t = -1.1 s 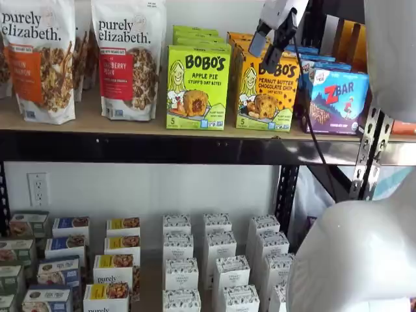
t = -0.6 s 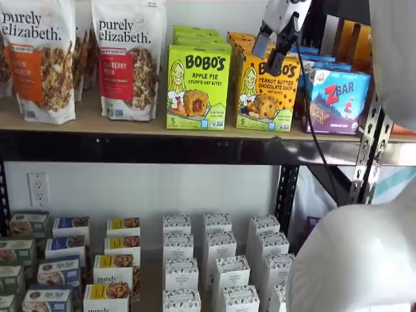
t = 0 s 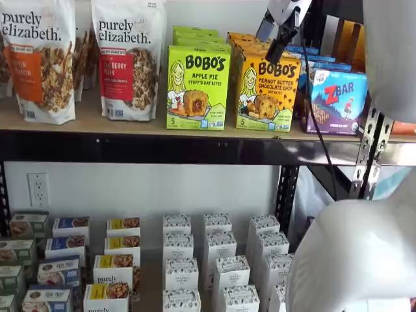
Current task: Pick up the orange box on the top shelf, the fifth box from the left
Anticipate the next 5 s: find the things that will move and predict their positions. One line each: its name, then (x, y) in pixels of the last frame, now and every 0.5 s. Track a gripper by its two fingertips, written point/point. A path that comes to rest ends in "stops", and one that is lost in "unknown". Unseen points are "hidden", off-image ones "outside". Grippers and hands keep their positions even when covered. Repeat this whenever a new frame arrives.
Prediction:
robot gripper: (261, 39)/(272, 62) (266, 40)/(277, 60) (270, 43)/(281, 61) (270, 48)/(281, 67) (271, 54)/(282, 75) (273, 57)/(284, 80) (274, 59)/(285, 82) (276, 61)/(286, 85) (276, 62)/(286, 86) stops

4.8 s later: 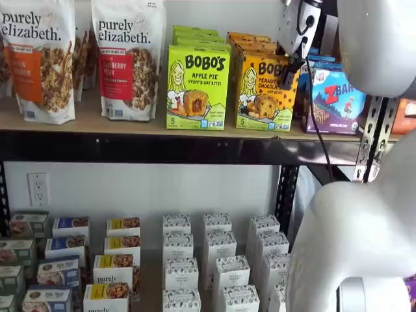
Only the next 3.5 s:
orange Bobo's peanut butter box: (266, 92) (266, 92) (266, 92) (267, 92) (268, 92) (269, 89) (271, 88) (274, 87)
robot gripper: (277, 64)/(285, 88) (277, 64)/(284, 88) (277, 64)/(284, 88) (277, 70)/(283, 86) (278, 73)/(282, 84) (278, 69)/(282, 80) (279, 67)/(284, 79) (282, 65)/(288, 77)

